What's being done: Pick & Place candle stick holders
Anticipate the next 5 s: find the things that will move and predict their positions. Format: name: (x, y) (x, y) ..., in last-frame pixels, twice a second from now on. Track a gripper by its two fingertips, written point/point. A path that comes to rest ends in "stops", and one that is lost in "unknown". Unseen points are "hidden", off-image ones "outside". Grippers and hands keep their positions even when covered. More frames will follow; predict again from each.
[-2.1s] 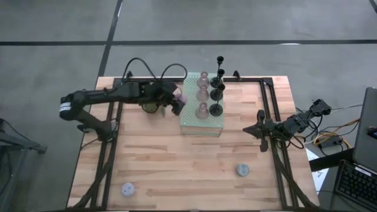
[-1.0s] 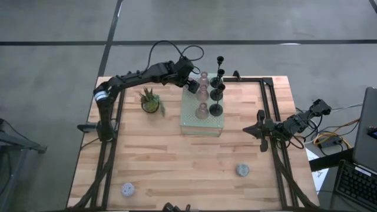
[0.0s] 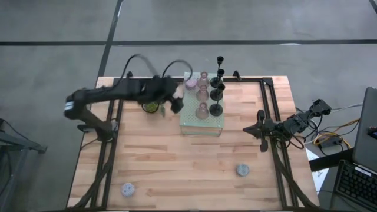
robot's left gripper: (173, 87)/(182, 97) (173, 121)/(178, 135) (170, 131)/(170, 147) (175, 139)/(173, 156) stops
robot's right gripper: (243, 130)/(243, 130) (243, 130)/(243, 130) (243, 130)/(243, 130) (243, 130)/(243, 130) (248, 120)/(248, 120) (244, 146)/(243, 145) (244, 161)/(243, 155) (257, 179)/(256, 167) (261, 181)/(261, 170) (252, 177)/(252, 166) (246, 177)/(246, 167)

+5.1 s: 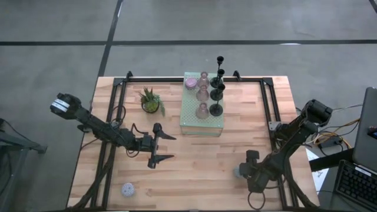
blue round candle tin: (239, 171) (232, 172) (221, 173) (212, 173) (201, 172) (190, 171) (182, 170) (180, 169) (178, 167) stops
robot's right gripper: (245, 177)/(245, 168) (236, 178)/(236, 169) (226, 177)/(226, 169) (216, 176)/(216, 167) (210, 181)/(210, 172) (197, 180)/(197, 171) (184, 172)/(185, 164) (185, 170)/(185, 161) (200, 171)/(200, 169) (223, 155)/(223, 155) (238, 145)/(238, 145)

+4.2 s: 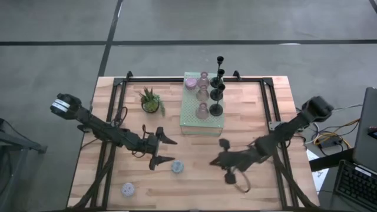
blue round candle tin: (177, 167) (177, 167) (177, 167) (177, 167) (177, 167) (177, 167) (177, 167) (177, 167) (177, 167) (178, 157) (181, 132)
robot's left gripper: (177, 144)/(175, 158) (177, 144)/(175, 159) (177, 144)/(175, 158) (178, 144)/(175, 159) (181, 154)/(178, 168) (179, 160)/(178, 174) (178, 160)/(178, 176) (177, 160)/(178, 176) (177, 161)/(178, 173) (178, 160)/(179, 172) (180, 144)/(181, 156)
robot's right gripper: (209, 165)/(209, 165) (230, 151)/(230, 151) (242, 142)/(242, 142) (245, 140)/(245, 140) (244, 136)/(244, 136) stops

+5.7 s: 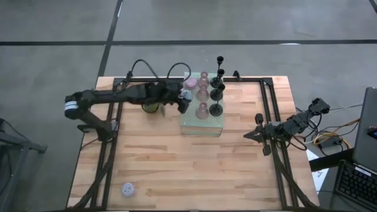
lavender round candle tin: (128, 190) (128, 190) (128, 190) (128, 190) (128, 190) (128, 190) (128, 190) (128, 190) (129, 188) (131, 186) (146, 170)
robot's left gripper: (183, 92)/(190, 99) (186, 94)/(193, 101) (188, 91)/(195, 100) (183, 91)/(191, 101) (164, 120)/(168, 134) (138, 174)/(140, 190) (128, 181)/(132, 195) (125, 185)/(130, 198) (124, 186)/(131, 198) (126, 184)/(132, 194) (145, 168)/(149, 179)

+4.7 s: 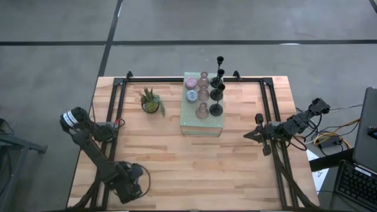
lavender round candle tin: (132, 185) (156, 159) (175, 131) (185, 113) (189, 111) stops
robot's left gripper: (131, 179)/(136, 189) (156, 158)/(159, 168) (173, 128)/(176, 139) (182, 109)/(187, 119) (186, 108)/(192, 117) (188, 105)/(194, 116) (188, 107)/(194, 118) (188, 104)/(193, 113) (186, 107)/(191, 116) (183, 109)/(189, 118) (176, 116)/(180, 126)

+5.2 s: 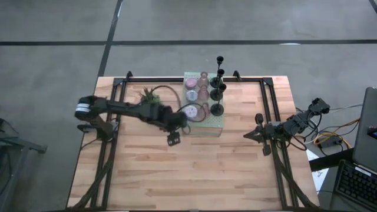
robot's left gripper: (175, 123)/(178, 133) (166, 138)/(168, 146) (164, 133)/(164, 133) (153, 127)/(153, 128) (147, 125)/(147, 125) stops

